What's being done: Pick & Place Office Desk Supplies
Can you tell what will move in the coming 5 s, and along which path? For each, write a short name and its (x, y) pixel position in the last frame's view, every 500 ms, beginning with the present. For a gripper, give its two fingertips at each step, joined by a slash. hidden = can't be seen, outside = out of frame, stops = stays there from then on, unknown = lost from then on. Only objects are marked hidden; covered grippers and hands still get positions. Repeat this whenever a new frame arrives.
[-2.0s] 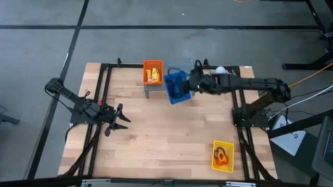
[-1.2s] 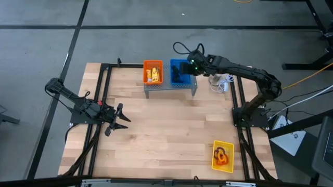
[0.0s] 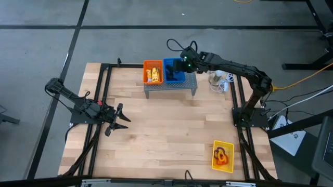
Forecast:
robot's right gripper: (181, 68)/(181, 68) (180, 66)/(180, 67) (180, 67)/(180, 67) (179, 69)/(179, 69) (179, 69)/(180, 69) (176, 63)/(180, 63) (177, 63)/(182, 63) (184, 81)/(189, 78) (200, 125)/(204, 122) (219, 147)/(225, 145) (228, 145)/(234, 143)

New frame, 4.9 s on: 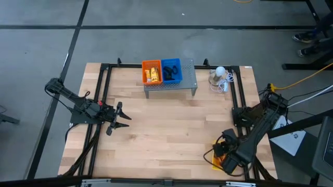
yellow plastic basket: (223, 156) (223, 156) (221, 157) (218, 159) (214, 149) (206, 123) (199, 97) (203, 78) (202, 71) (197, 69) (191, 68)
robot's right gripper: (226, 144)/(232, 142) (229, 151)/(235, 150) (230, 156)/(235, 154) (229, 157)/(234, 155) (222, 155)/(222, 155) (205, 137)/(205, 137) (204, 97)/(204, 97) (210, 80)/(210, 80) (209, 73)/(209, 73) (202, 66)/(202, 66) (199, 69)/(199, 69)

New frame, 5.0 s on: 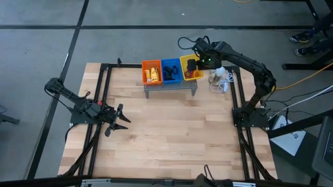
robot's right gripper: (199, 69)/(199, 69) (199, 69)/(199, 69) (200, 72)/(200, 72) (197, 71)/(197, 71) (197, 72)/(197, 72) (196, 72)/(196, 72) (196, 72)/(196, 72) (194, 72)/(197, 72) (194, 71)/(200, 70) (193, 65)/(200, 65) (197, 56)/(205, 54)

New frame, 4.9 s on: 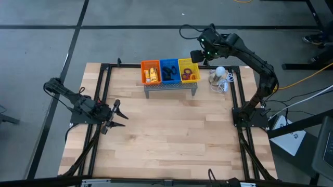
robot's left gripper: (129, 119)/(127, 126) (119, 102)/(117, 109) (102, 83)/(102, 83) (101, 87)/(101, 87) (111, 93)/(111, 93) (122, 100)/(122, 100) (126, 98)/(126, 98) (131, 103)/(131, 103) (133, 101)/(133, 102) (134, 98)/(134, 98) (133, 95)/(133, 96)
robot's right gripper: (198, 58)/(206, 56) (190, 61)/(195, 57) (199, 70)/(199, 69) (214, 97)/(214, 97) (216, 130)/(216, 130) (211, 124)/(211, 123) (212, 127)/(211, 126) (211, 131)/(211, 131) (209, 132)/(208, 132) (230, 155)/(229, 154) (217, 140)/(216, 139)

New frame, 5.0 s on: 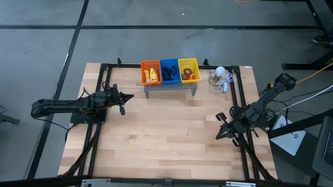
robot's right gripper: (217, 140)/(216, 139) (210, 131)/(210, 130) stops

